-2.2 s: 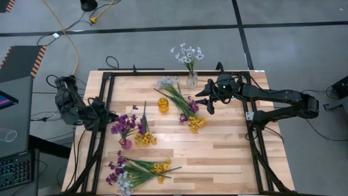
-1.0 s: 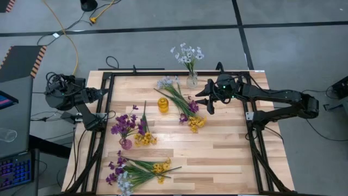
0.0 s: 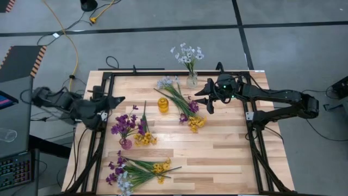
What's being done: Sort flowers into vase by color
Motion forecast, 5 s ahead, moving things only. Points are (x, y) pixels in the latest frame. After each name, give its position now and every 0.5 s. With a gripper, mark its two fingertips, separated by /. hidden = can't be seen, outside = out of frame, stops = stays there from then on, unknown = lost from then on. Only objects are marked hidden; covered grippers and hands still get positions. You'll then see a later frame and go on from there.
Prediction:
robot's left gripper: (124, 98)/(125, 98) (126, 94)/(129, 94) (133, 92)/(136, 92) (139, 99)/(142, 99) (140, 106)/(143, 106) (141, 112)/(144, 112) (142, 114)/(145, 115) (143, 115)/(146, 116) (142, 116)/(145, 117) (143, 116)/(144, 116) (145, 117)/(146, 117)

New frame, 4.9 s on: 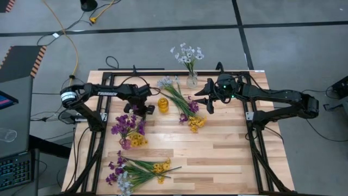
yellow flower bunch: (139, 131) (142, 128) (147, 125) (149, 123) (149, 123) (149, 122) (150, 122) stops
robot's left gripper: (145, 117)/(145, 117) (147, 116)/(148, 116) (153, 113)/(153, 113) (156, 112)/(156, 111) (156, 111)/(156, 111) (156, 111)/(156, 111) (156, 111)/(156, 111) (156, 111)/(156, 110) (156, 108)/(156, 107) (156, 108)/(157, 108) (154, 106)/(156, 105)
robot's right gripper: (194, 101)/(194, 95) (191, 109)/(190, 102) (175, 116)/(174, 110) (161, 121)/(160, 115) (154, 120)/(153, 114) (153, 118)/(152, 113) stops

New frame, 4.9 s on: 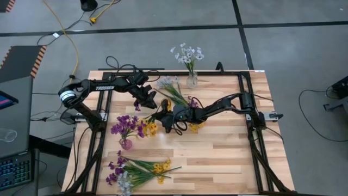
yellow flower bunch: (151, 122) (151, 113) (154, 103) (163, 94) (175, 86) (177, 84) (173, 86) (171, 87) (169, 88) (163, 90) (157, 90)
yellow glass vase: (166, 106) (166, 106) (166, 106) (166, 106) (166, 106) (166, 106) (166, 106) (166, 106) (166, 106) (162, 106) (158, 104)
robot's left gripper: (155, 108)/(157, 107) (149, 92)/(150, 91) (141, 83)/(143, 83) (140, 81)/(141, 81) (139, 80)/(141, 81) (144, 83)/(145, 85) stops
robot's right gripper: (152, 117)/(152, 116) (152, 111)/(152, 110) (150, 103)/(151, 102) (154, 90)/(154, 89) (176, 85)/(176, 83) (166, 89)/(167, 88) (166, 92)/(166, 91) (165, 93)/(166, 92) (166, 94)/(166, 92) (159, 96)/(159, 95) (154, 96)/(154, 95)

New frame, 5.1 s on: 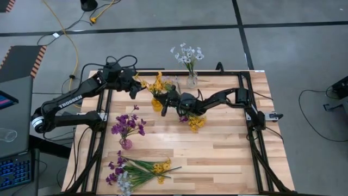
yellow flower bunch: (156, 90) (153, 89) (149, 88) (153, 86) stops
yellow flower bunch: (186, 112) (186, 112) (186, 112) (186, 112) (186, 112) (186, 112) (188, 112) (189, 113) (192, 108) (194, 106) (196, 104)
robot's left gripper: (144, 85)/(145, 87) (137, 88)/(138, 90) (128, 91)/(130, 93) stops
robot's right gripper: (154, 96)/(154, 95) (151, 99)/(153, 95) (151, 101)/(153, 94) (160, 100)/(163, 94) (173, 106)/(175, 100) (179, 105)/(181, 101) (180, 105)/(182, 101) (180, 107)/(182, 103) (180, 105)/(181, 104) (181, 103)/(181, 103) (183, 102)/(183, 102)

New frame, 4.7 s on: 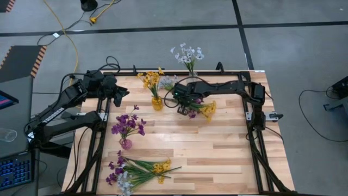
yellow flower bunch: (195, 105) (196, 104) (198, 107) (202, 117) (206, 130) (200, 127) (186, 121) (182, 120) (179, 118) stops
robot's right gripper: (182, 103)/(182, 102) (183, 104)/(183, 104) (184, 117)/(184, 117) (194, 137)/(193, 137) (197, 150)/(196, 149) (196, 149)/(195, 148) (187, 143)/(186, 143) (181, 137)/(181, 137) (177, 134)/(176, 134) (178, 131)/(173, 130) (176, 127)/(172, 122)

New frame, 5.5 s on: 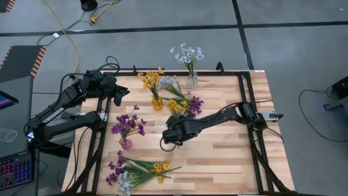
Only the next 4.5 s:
yellow flower bunch: (177, 118) (177, 118) (177, 118) (177, 117) (176, 117) (175, 117) (171, 114) (174, 105) (178, 97) (174, 89)
robot's left gripper: (127, 90)/(129, 92) (126, 92)/(128, 94) (126, 92)/(128, 94) (126, 92)/(128, 94) (126, 92)/(128, 94) (126, 92)/(128, 94) (124, 90)/(126, 93) (121, 89)/(122, 92) (120, 88)/(122, 91) (119, 86)/(121, 89)
robot's right gripper: (175, 123)/(179, 118) (173, 126)/(178, 123) (174, 124)/(180, 121) (174, 124)/(180, 122) (173, 125)/(179, 123) (176, 124)/(178, 124) (176, 123)/(176, 122) (181, 110)/(181, 110) (187, 102)/(188, 102) (169, 92)/(169, 91)

